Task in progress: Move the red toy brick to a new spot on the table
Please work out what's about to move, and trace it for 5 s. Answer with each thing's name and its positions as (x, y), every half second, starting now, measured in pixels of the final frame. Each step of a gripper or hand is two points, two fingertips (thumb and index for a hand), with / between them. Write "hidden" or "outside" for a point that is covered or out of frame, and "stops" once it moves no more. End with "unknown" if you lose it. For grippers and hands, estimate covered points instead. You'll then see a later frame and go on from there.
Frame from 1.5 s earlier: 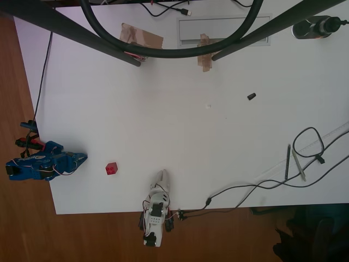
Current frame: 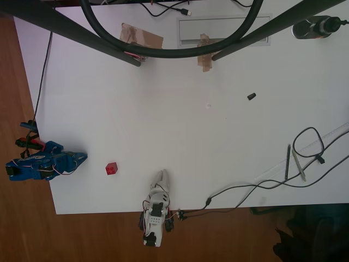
red toy brick: (112, 169) (112, 169) (112, 169) (112, 169) (112, 169) (112, 169) (111, 170) (109, 174) (84, 198) (68, 208) (67, 206)
human hand: outside outside outside outside outside (99, 4)/(103, 1) (93, 10)/(95, 2) (79, 19)/(75, 5) (44, 36)/(38, 25) (25, 42)/(17, 34) (31, 30)/(26, 19)
gripper: (89, 154)/(89, 154) (89, 154)/(89, 154) (90, 157)/(90, 157) (109, 172)/(109, 169) (112, 175)/(112, 163) (115, 181)/(116, 166) (115, 176)/(117, 164) (112, 179)/(114, 172) (79, 222)/(86, 220) (63, 210)/(70, 210) (66, 222)/(77, 220)

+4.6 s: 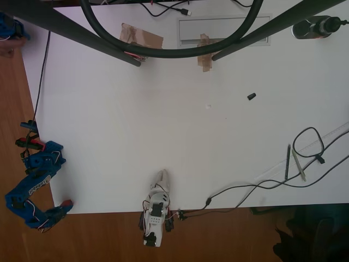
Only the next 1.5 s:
human hand: (26, 39)/(18, 32) (33, 27)/(28, 16) outside outside
gripper: (63, 207)/(71, 208) (73, 221)/(84, 217) (85, 164)/(85, 164) (89, 153)/(89, 151)

